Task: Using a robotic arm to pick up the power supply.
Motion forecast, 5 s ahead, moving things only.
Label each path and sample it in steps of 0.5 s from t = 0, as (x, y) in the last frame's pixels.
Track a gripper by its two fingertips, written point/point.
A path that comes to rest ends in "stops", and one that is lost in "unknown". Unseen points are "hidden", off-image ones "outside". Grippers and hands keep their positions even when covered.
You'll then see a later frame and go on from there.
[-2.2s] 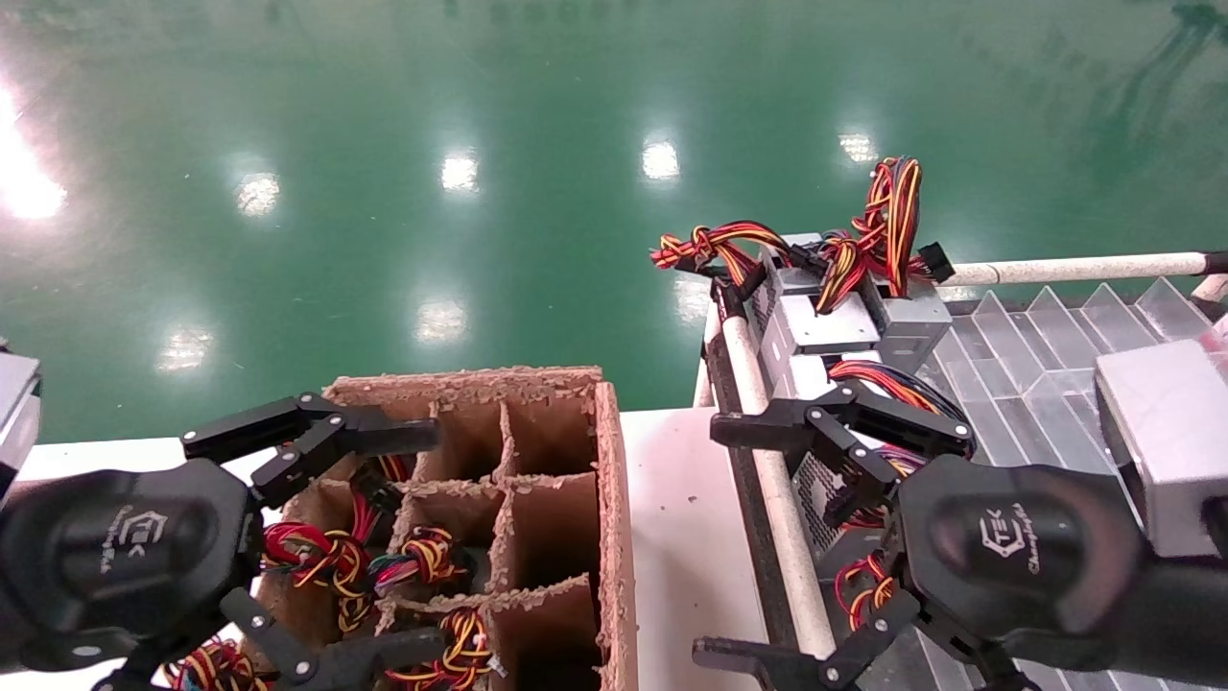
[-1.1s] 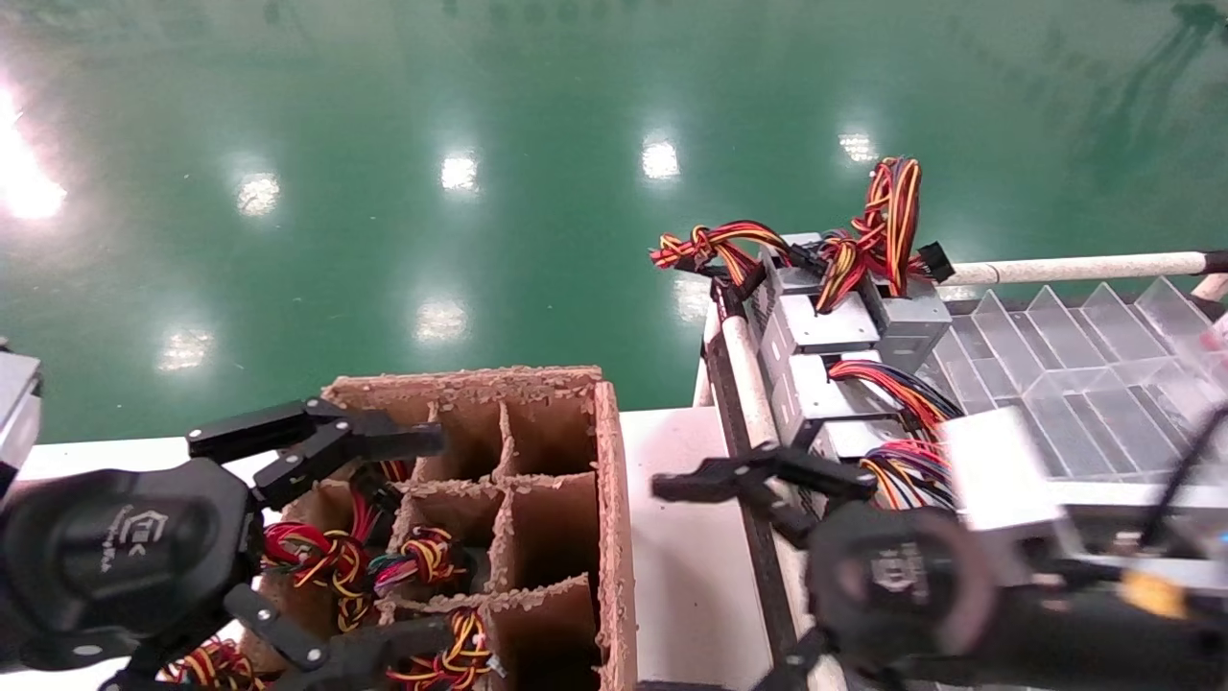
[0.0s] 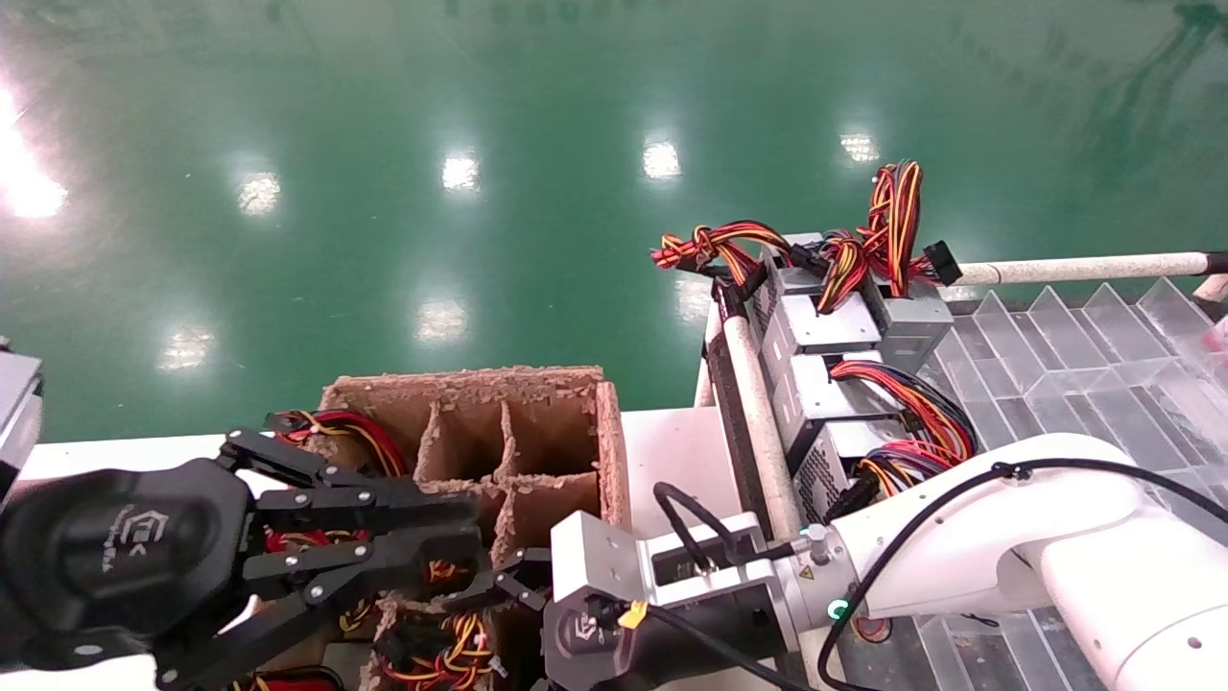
grey power supply with cable bundle: (449, 670) (449, 670) (449, 670) (449, 670) (452, 668) (461, 665) (471, 659) (476, 638) (483, 593) (514, 515) (664, 462)
robot's right gripper: outside/(457, 660) outside/(452, 670) outside outside/(444, 684) (442, 677)/(442, 667) (433, 673)/(433, 664) (463, 620)/(462, 611) (479, 553)/(477, 544) (508, 424)/(508, 416) (491, 266)/(491, 257) (637, 142)/(637, 133)

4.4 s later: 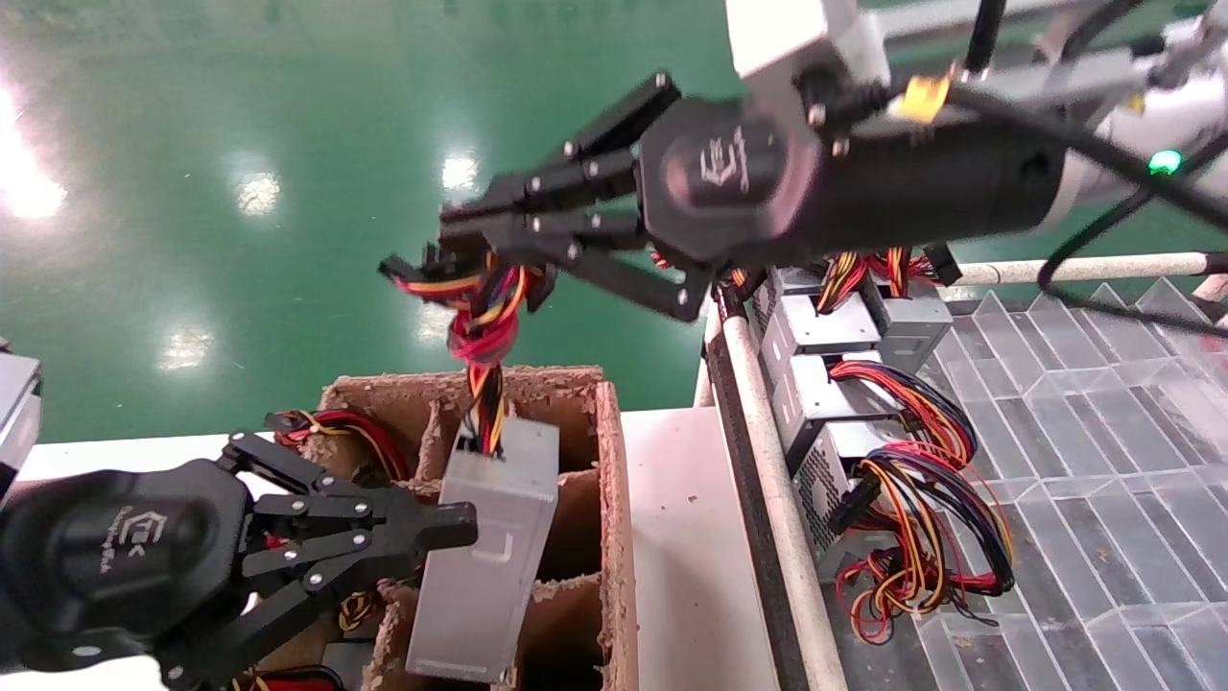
grey power supply with cable bundle: (483, 526) (634, 472) (784, 419) (876, 453) (928, 545) (981, 637) (979, 668) (942, 658) (927, 653) stops
robot's right gripper: (488, 295)/(488, 287) (591, 161)/(591, 153) (833, 137)/(834, 127) (1024, 267)/(1024, 255) (1139, 449)/(1138, 437) (1202, 576)/(1201, 565) (1112, 613)/(1110, 602) (1013, 564)/(1013, 555) (1015, 584)/(1014, 573) (995, 575)/(990, 528) (926, 625)/(910, 505)

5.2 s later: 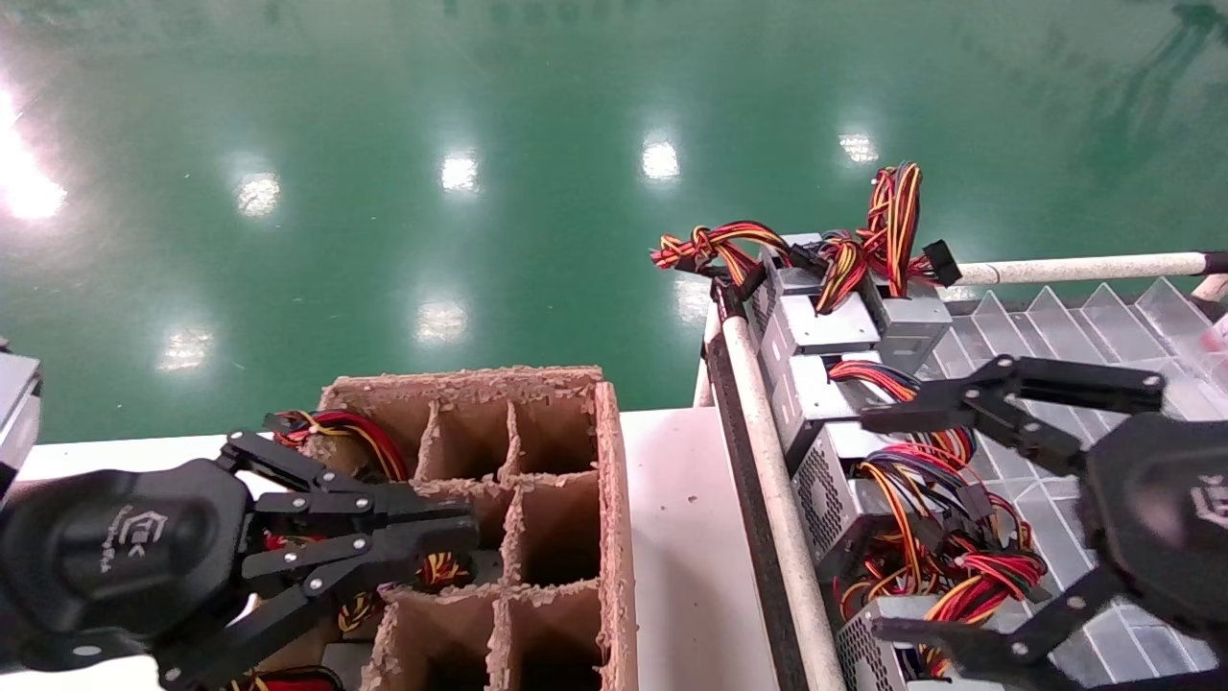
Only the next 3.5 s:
robot's left gripper: (410, 554)/(410, 544) (407, 576)/(407, 524) (392, 621)/(393, 491) (374, 653)/(378, 473) stops
robot's right gripper: (896, 647)/(877, 500) (817, 684)/(798, 501) outside/(739, 506) (719, 688)/(720, 504) stops

